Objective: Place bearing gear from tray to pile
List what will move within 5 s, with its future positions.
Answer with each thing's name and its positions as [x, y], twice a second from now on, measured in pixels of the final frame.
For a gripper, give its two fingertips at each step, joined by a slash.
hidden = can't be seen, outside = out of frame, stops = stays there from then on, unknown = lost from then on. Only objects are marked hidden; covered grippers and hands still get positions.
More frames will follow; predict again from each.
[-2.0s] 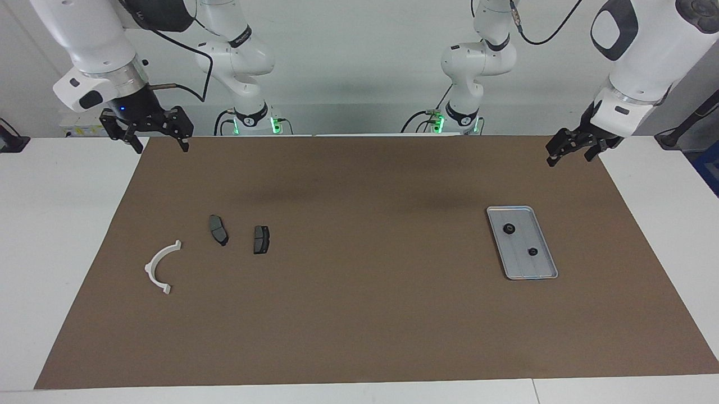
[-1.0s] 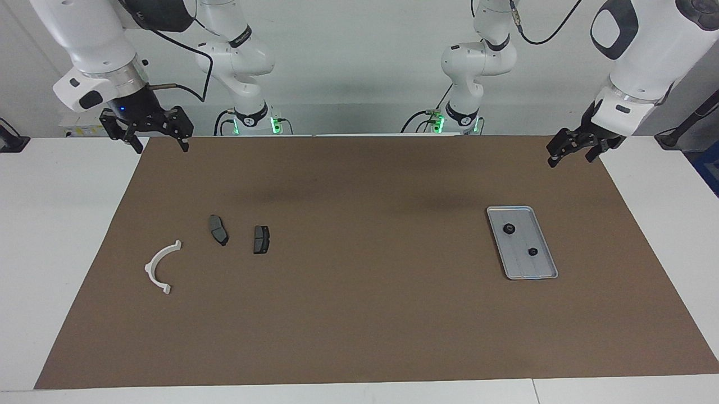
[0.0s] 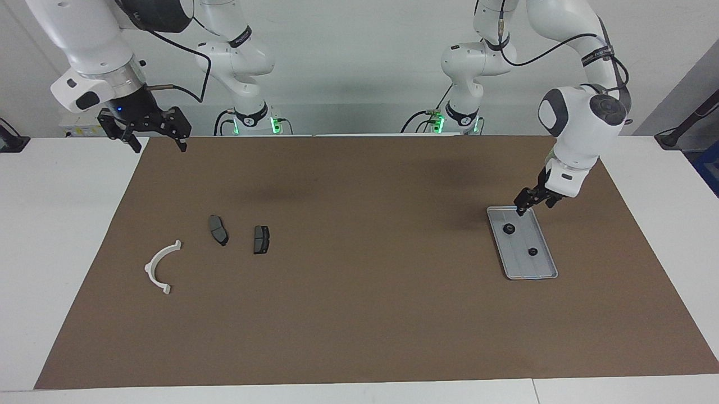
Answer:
larger black bearing gear: [509, 228] [509, 228] [509, 228] [509, 228] [511, 229] [479, 230] [424, 228] [382, 229] [367, 237] stops
robot's left gripper: [523, 213]/[550, 205] [503, 228]/[525, 220] [501, 237]/[520, 230] [507, 236]/[516, 233] [508, 235]/[517, 231] [493, 239]/[500, 234] [418, 232]/[425, 226] [366, 240]/[373, 233] [368, 245]/[376, 238] [383, 254]/[402, 234] [476, 240]/[501, 224]
robot's right gripper: [140, 150]/[182, 149] [140, 149]/[182, 149] [140, 148]/[182, 148] [146, 147]/[186, 148] [158, 153]/[197, 154] [223, 200]/[260, 196] [278, 211]/[312, 208] [267, 209]/[300, 206] [266, 209]/[300, 207] [264, 210]/[298, 207] [282, 205]/[315, 203]

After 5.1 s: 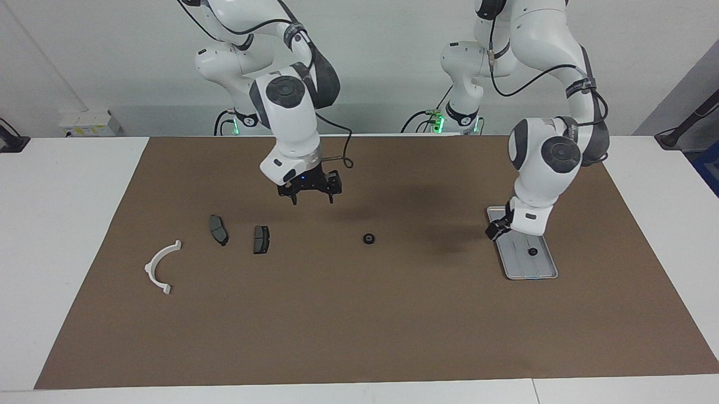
larger black bearing gear: [368, 238] [368, 238] [368, 238] [368, 238] [368, 238] [368, 238] [368, 238] [368, 238] [368, 238] [341, 241] [288, 243]
smaller black bearing gear: [532, 251] [532, 251] [532, 251] [532, 251] [532, 251] [532, 251] [532, 249] [527, 246] [520, 245] [495, 241] [421, 234]
robot's left gripper: [496, 239]/[522, 225] [537, 245]/[557, 238] [533, 253]/[551, 248] [532, 254]/[548, 249] [528, 254]/[544, 249] [532, 254]/[538, 251] [531, 251]/[537, 248] [531, 249]/[538, 247] [524, 248]/[529, 245] [502, 246]/[507, 241] [417, 234]/[422, 229]
robot's right gripper: [297, 202]/[330, 201] [339, 209]/[370, 208] [348, 227]/[378, 227] [347, 233]/[377, 233] [354, 237]/[384, 237] [355, 240]/[385, 239] [354, 241]/[384, 240] [358, 242]/[379, 242] [365, 242]/[377, 241] [337, 245]/[349, 244] [277, 247]/[290, 246]

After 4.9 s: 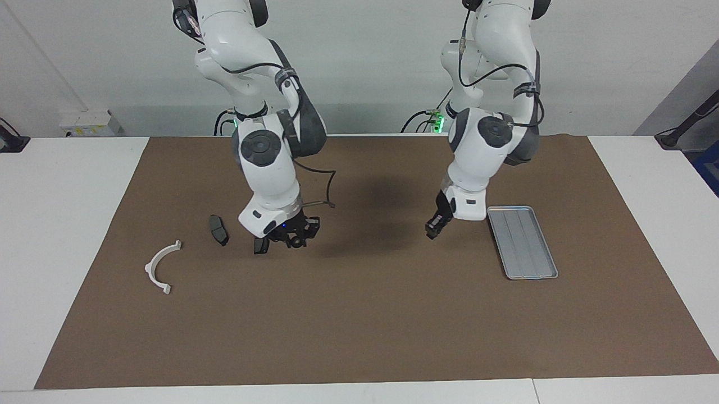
larger black bearing gear: [297, 242] [246, 247] [230, 249] [216, 253] [207, 258] stops
smaller black bearing gear: [430, 235] [377, 234] [365, 240] [357, 244] stops
robot's left gripper: [431, 237]/[435, 232] [370, 247]/[376, 242] [360, 249]/[365, 244] [352, 245]/[357, 240] [353, 246]/[358, 241] [354, 246]/[360, 241] [356, 251]/[374, 235] [443, 234]/[462, 212] [524, 196]/[550, 179] [565, 163]/[595, 153] [558, 166]/[589, 157]
robot's right gripper: [289, 245]/[302, 244] [237, 254]/[250, 251] [221, 254]/[234, 251] [210, 257]/[222, 253] [201, 264]/[213, 259] [198, 264]/[217, 257] [205, 251]/[238, 242] [230, 229]/[265, 223] [312, 213]/[345, 211] [339, 225]/[371, 224] [341, 241]/[371, 240]

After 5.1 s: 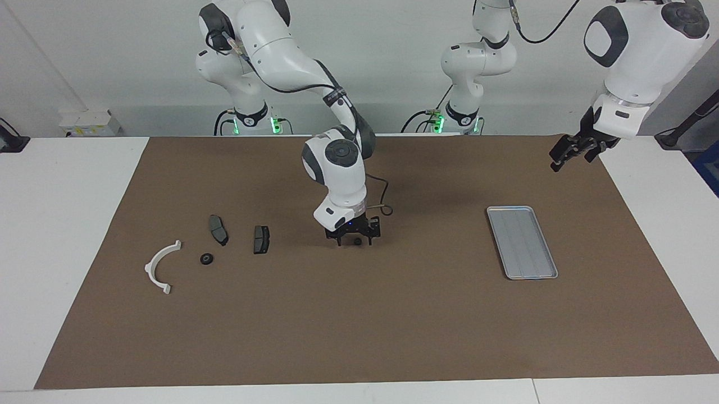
smaller black bearing gear: [357, 241] [357, 241] [357, 241] [357, 241] [349, 243] [318, 247] [274, 253] [235, 260] stops
robot's right gripper: [341, 244]/[369, 243] [344, 244]/[371, 243] [345, 244]/[372, 243] [354, 244]/[367, 243] [352, 244]/[362, 243] [314, 250]/[325, 249] [272, 257]/[283, 255] [233, 265]/[244, 262] [234, 260]/[244, 257] [235, 255]/[245, 252] [229, 257]/[239, 254]

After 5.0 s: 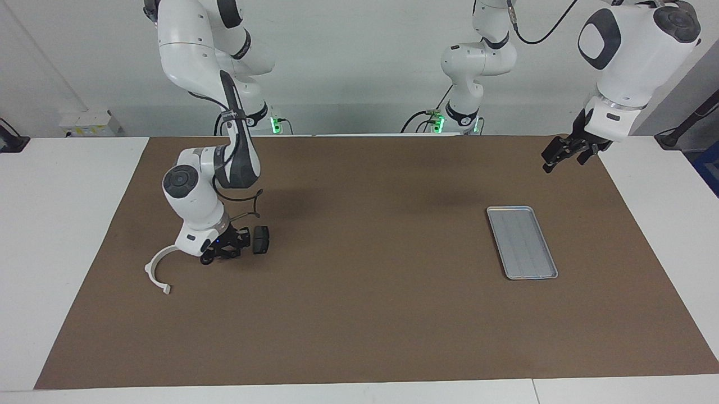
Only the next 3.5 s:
robot's right gripper: [229, 257]/[239, 254] [223, 259]/[245, 251] [213, 248]/[247, 239] [178, 207]/[218, 199] [151, 167]/[193, 165] [149, 157]/[191, 154] [146, 148]/[188, 146] [147, 147]/[188, 145]

